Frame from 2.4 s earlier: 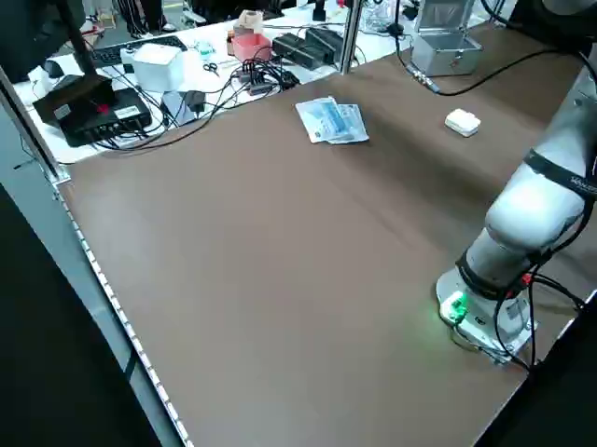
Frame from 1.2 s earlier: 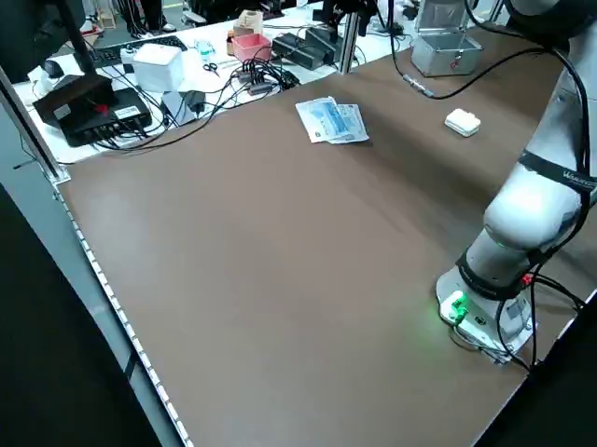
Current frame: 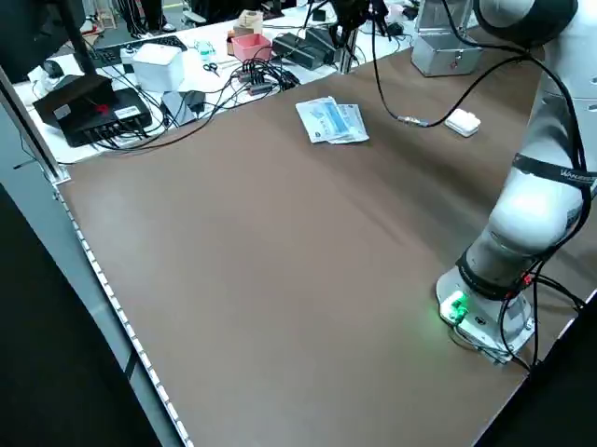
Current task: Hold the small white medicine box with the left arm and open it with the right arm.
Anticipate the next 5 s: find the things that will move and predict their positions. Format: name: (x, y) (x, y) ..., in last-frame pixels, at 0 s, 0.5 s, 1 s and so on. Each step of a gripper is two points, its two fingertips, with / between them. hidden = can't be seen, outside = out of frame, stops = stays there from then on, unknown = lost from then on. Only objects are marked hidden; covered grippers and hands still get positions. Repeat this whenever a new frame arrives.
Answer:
left gripper: (338, 49)/(385, 36) (361, 59)/(397, 45) (384, 69)/(408, 54) (405, 83)/(421, 66) (425, 102)/(436, 80) (433, 108)/(443, 87) (440, 115)/(451, 94) (447, 122)/(458, 101) (449, 125)/(462, 104) (452, 128)/(466, 106) (454, 129)/(469, 108)
right gripper: outside outside outside outside (494, 61)/(511, 65) (490, 70)/(505, 75) (485, 80)/(498, 84) (480, 89)/(492, 93) (479, 94)/(489, 99) (477, 100)/(485, 105) (475, 105)/(483, 109)

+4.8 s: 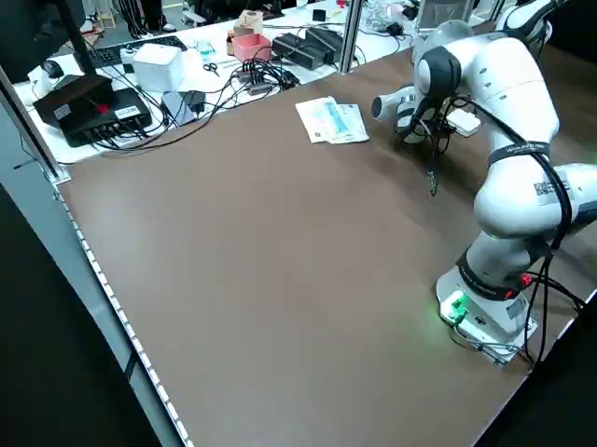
right gripper: (476, 103)/(483, 108) (475, 107)/(481, 111) (474, 108)/(480, 112) (474, 110)/(479, 114) (475, 111)/(480, 115) stops

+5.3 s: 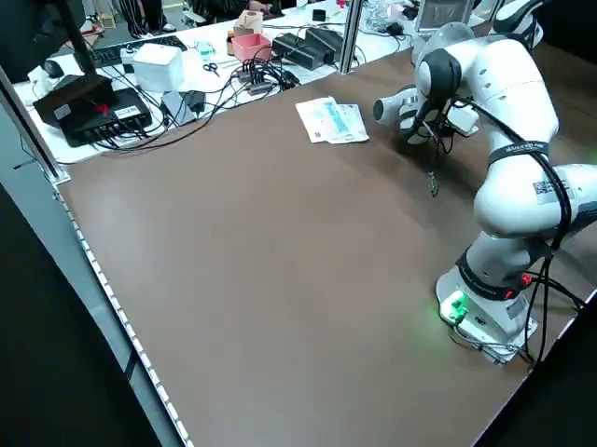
left gripper: (452, 129)/(465, 113) (451, 129)/(465, 110) (447, 126)/(459, 105) (441, 120)/(450, 98) (427, 109)/(434, 88) (406, 99)/(405, 79) (369, 95)/(380, 83) (331, 93)/(356, 88) (316, 86)/(343, 84) (305, 78)/(334, 77) (297, 70)/(326, 70)
right gripper: (476, 115)/(480, 117) (472, 112)/(477, 115) (467, 114)/(472, 116) (463, 116)/(468, 118) (461, 120)/(465, 122) (454, 128)/(458, 130) (452, 131)/(457, 133) (451, 134)/(455, 135) (451, 132)/(456, 134) (452, 129)/(456, 131) (453, 123)/(458, 125)

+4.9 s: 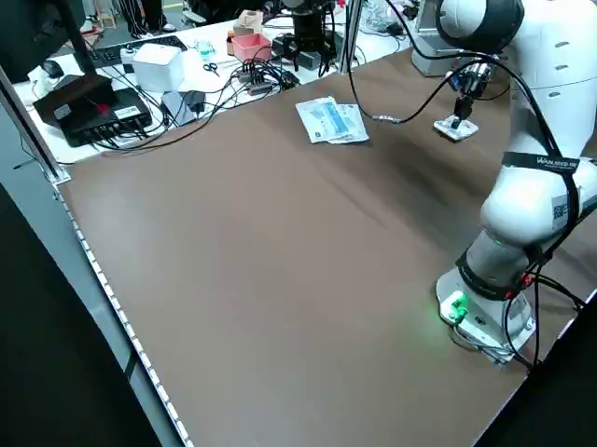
left gripper: (297, 71)/(326, 72) (299, 65)/(326, 62) (301, 59)/(327, 52) (304, 51)/(329, 41) (312, 16)/(342, 7) (316, 12)/(344, 3) (313, 13)/(343, 5) (311, 14)/(342, 6) (313, 13)/(342, 5) (314, 12)/(343, 4) (317, 10)/(345, 3)
right gripper: (452, 127)/(457, 129) (459, 97)/(464, 99) (466, 67)/(472, 69) (473, 39)/(479, 41) outside outside outside outside outside outside outside

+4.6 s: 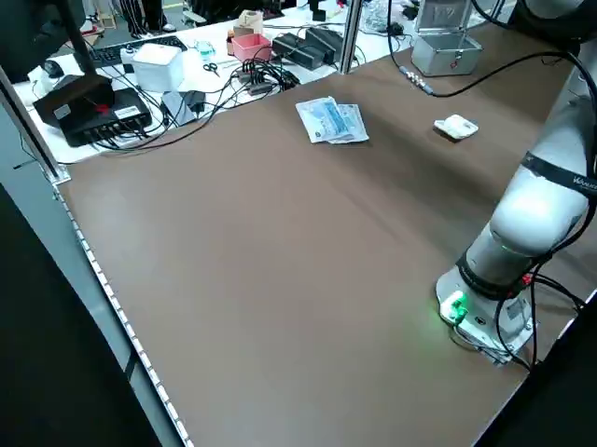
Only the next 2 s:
left gripper: (314, 12)/(343, 4) (317, 10)/(345, 2) (320, 8)/(347, 1) stops

